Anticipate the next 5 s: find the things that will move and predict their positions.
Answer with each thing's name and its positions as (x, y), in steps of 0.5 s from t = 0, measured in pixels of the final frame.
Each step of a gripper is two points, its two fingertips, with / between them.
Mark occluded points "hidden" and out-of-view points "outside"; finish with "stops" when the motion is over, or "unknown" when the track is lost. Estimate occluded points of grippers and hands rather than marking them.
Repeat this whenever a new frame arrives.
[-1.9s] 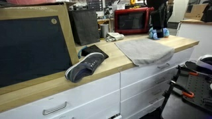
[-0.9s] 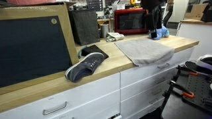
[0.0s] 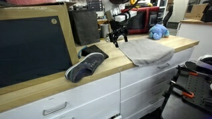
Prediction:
gripper: (126, 42)/(118, 47) (120, 42)/(111, 46) (121, 40)/(113, 44) (126, 38)/(118, 42) (128, 39)/(120, 42) (127, 39)/(119, 42) (124, 37)/(116, 40) (122, 38)/(114, 39) (122, 39)/(113, 40) (125, 43)/(116, 44) (124, 43)/(117, 44)

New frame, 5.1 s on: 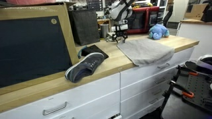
grey towel: (146, 52) (146, 51) (143, 50) (137, 47) (137, 45) (137, 45) (138, 46) (139, 46) (140, 47) (141, 49) (141, 49)
gripper: (124, 43)/(118, 44) (124, 42)/(122, 43) (121, 40)/(120, 40) (120, 35)/(120, 35) (123, 32)/(122, 32) (123, 31)/(122, 31) (124, 33)/(123, 33) (130, 33)/(129, 33) (132, 35)/(130, 35) (136, 32)/(128, 32) (138, 35)/(127, 35)

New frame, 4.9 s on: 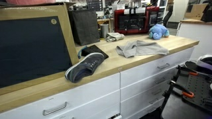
grey towel: (141, 49) (141, 49) (141, 49) (141, 49) (141, 48) (140, 47) (140, 46) (140, 44) (141, 43) (143, 43) (145, 43)
gripper: (138, 33)/(127, 34) (133, 41)/(124, 41) (131, 41)/(123, 41) (135, 43)/(128, 43) (135, 43)/(133, 44) (135, 39)/(135, 39) (137, 35)/(137, 35) (139, 32)/(139, 32) (138, 28)/(138, 28) (146, 28)/(146, 28) (159, 30)/(159, 30)

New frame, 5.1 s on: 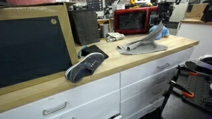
grey towel: (146, 43) (147, 44) (146, 48) (146, 48) (146, 48) (146, 48) (146, 48) (146, 48) (147, 47) (149, 47) (148, 46)
gripper: (161, 29)/(161, 29) (169, 30)/(169, 30) (170, 29)/(167, 29) (152, 28)/(143, 27) (138, 33)/(128, 33) (140, 34)/(131, 36) (150, 33)/(141, 37) (154, 35)/(145, 39) (159, 38)/(149, 42) (161, 42)/(152, 46) (158, 43)/(155, 44)

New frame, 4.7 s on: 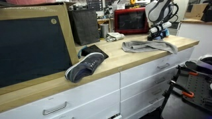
grey towel: (149, 46) (146, 45) (137, 43) (131, 42) stops
gripper: (161, 43)/(155, 45) (149, 41)/(149, 42) (131, 36)/(131, 36) (129, 33)/(127, 33) (130, 29)/(123, 28) (132, 29)/(122, 29) (130, 36)/(120, 36) (133, 39)/(122, 40) (134, 42)/(124, 43) (132, 42)/(122, 43) (130, 43)/(120, 43)

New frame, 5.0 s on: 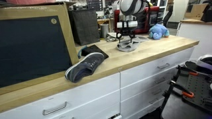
gripper: (130, 43)/(120, 43) (131, 45)/(121, 45) (130, 45)/(123, 46) (127, 44)/(124, 44) (126, 43)/(125, 43) (126, 42)/(126, 42) (130, 33)/(130, 33) (133, 32)/(133, 32) (137, 33)/(134, 33) (142, 28)/(132, 29) (133, 31)/(122, 30)

